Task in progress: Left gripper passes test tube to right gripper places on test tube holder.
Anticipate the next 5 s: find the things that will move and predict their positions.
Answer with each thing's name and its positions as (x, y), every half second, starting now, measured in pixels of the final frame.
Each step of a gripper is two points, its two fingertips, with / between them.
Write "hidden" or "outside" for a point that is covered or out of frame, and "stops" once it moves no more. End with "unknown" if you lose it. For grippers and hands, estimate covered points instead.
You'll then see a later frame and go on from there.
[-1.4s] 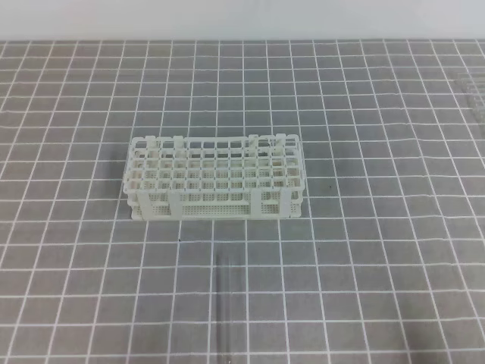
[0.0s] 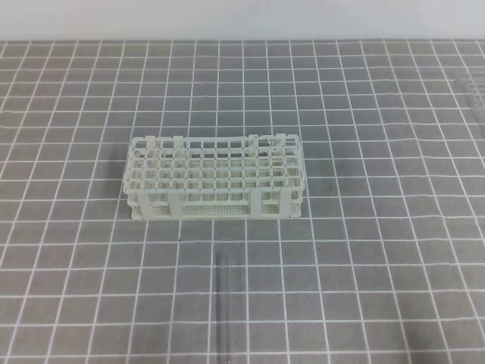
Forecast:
left gripper: outside outside outside outside outside outside (256, 250)/(261, 264) (236, 269)/(258, 282) (211, 292)/(254, 305) (199, 314)/(247, 322) (198, 320)/(243, 330)

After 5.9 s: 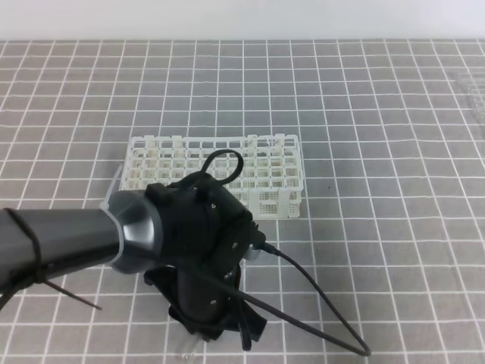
clear glass test tube: (216, 306) (213, 286) (225, 212) (204, 187) (179, 179) (178, 174) (182, 167) (184, 159) (182, 156) (183, 155) (190, 158)
left gripper: (203, 317)/(217, 325) (199, 298)/(213, 305) (208, 233)/(223, 243) (194, 211)/(211, 221) (176, 201)/(195, 213) (174, 191)/(193, 204) (179, 183)/(198, 194) (181, 176)/(200, 186) (178, 174)/(197, 184) (178, 174)/(197, 184) (184, 177)/(203, 187)
right gripper: outside outside outside outside (329, 177)/(332, 161) (247, 142)/(259, 123) (209, 163)/(245, 127) (194, 154)/(249, 107) (150, 126)/(219, 83) (134, 120)/(204, 79) (135, 122)/(196, 89)

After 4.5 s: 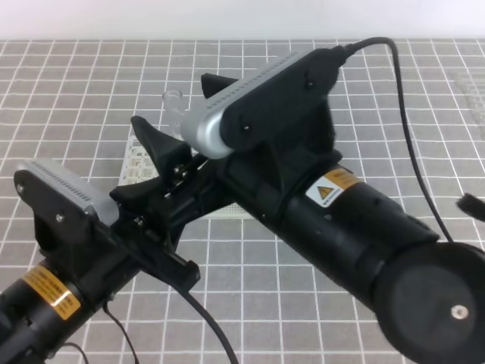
clear glass test tube: (183, 155) (190, 158) (192, 158) (194, 158) (196, 155) (194, 158) (200, 149) (197, 160) (193, 172) (191, 180) (189, 184)
left gripper: (178, 174)/(197, 184) (184, 177)/(203, 187) (186, 177)/(205, 188) (188, 178)/(207, 188) (189, 177)/(208, 187) (180, 168)/(221, 196) (152, 163)/(182, 199) (117, 227)/(140, 254) (82, 290)/(99, 310) (62, 331)/(74, 346) (65, 337)/(77, 351)
right gripper: (134, 120)/(204, 79) (135, 122)/(196, 89) (144, 116)/(189, 94) (154, 111)/(181, 99) (160, 107)/(183, 96) (155, 112)/(179, 102) (164, 99)/(186, 88) (157, 112)/(180, 100) (151, 126)/(173, 112) (146, 136)/(168, 122) (145, 141)/(166, 127)

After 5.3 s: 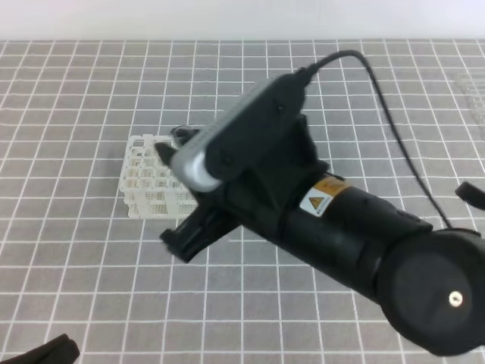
clear glass test tube: (200, 189) (179, 121) (127, 118) (114, 137) (109, 133) (122, 147) (126, 143) (126, 142) (124, 143) (124, 145) (126, 154)
right gripper: (158, 146)/(177, 132) (134, 71)/(155, 60) (84, 74)/(103, 64) (75, 99)/(91, 88) (71, 95)/(88, 84) (87, 110)/(103, 100) (93, 104)/(109, 95) (92, 104)/(108, 95) (90, 106)/(106, 97) (90, 109)/(106, 100) (96, 117)/(111, 108)

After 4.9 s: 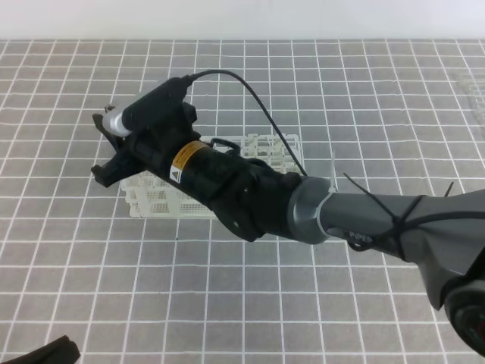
clear glass test tube: (126, 154) (127, 159) (129, 169) (130, 174) stops
left gripper: (65, 338)/(77, 353) (65, 338)/(77, 353) (65, 338)/(77, 353) (65, 338)/(77, 353) (65, 338)/(77, 353) (65, 338)/(77, 353) (65, 338)/(77, 353) (65, 338)/(77, 353) (65, 338)/(77, 353) (64, 336)/(76, 351) (57, 328)/(69, 341)
right gripper: (95, 118)/(111, 108) (99, 108)/(115, 100) (106, 87)/(126, 77) (188, 100)/(203, 89) (310, 189)/(315, 177) (346, 233)/(349, 222) outside outside outside outside outside

